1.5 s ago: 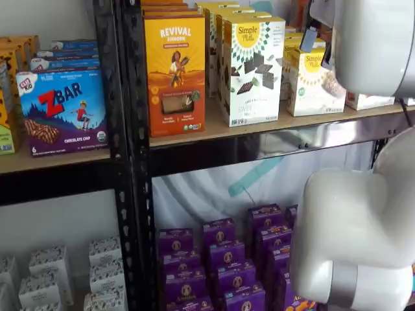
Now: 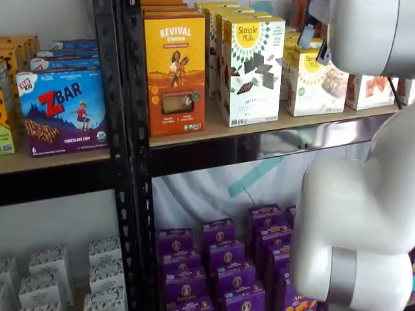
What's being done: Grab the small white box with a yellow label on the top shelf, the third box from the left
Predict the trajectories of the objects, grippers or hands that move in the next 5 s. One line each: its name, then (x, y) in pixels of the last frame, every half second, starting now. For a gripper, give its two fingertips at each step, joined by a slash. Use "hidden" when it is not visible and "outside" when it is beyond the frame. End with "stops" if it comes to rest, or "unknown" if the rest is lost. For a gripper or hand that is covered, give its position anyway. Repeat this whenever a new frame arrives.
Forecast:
robot gripper: (322, 64)/(303, 46) (322, 63)/(304, 45) (316, 59)/(301, 38) (313, 60)/(298, 39) (314, 61)/(298, 43) (321, 67)/(303, 48) (322, 72)/(304, 52) (322, 75)/(305, 54) (322, 76)/(309, 59) (322, 77)/(314, 68) (321, 76)/(315, 71)

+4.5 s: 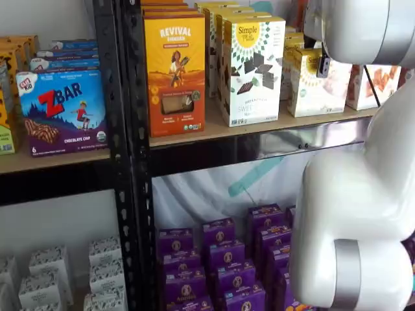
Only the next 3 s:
small white box with yellow label: (320, 82) (322, 82) (323, 83) (324, 82) (324, 87) (325, 98) (326, 105)
robot gripper: (322, 77)/(314, 68) (321, 76)/(315, 71) (321, 76)/(315, 71) (321, 75)/(315, 69) (323, 80)/(317, 74) (324, 91)/(318, 84) (325, 97)/(319, 91)

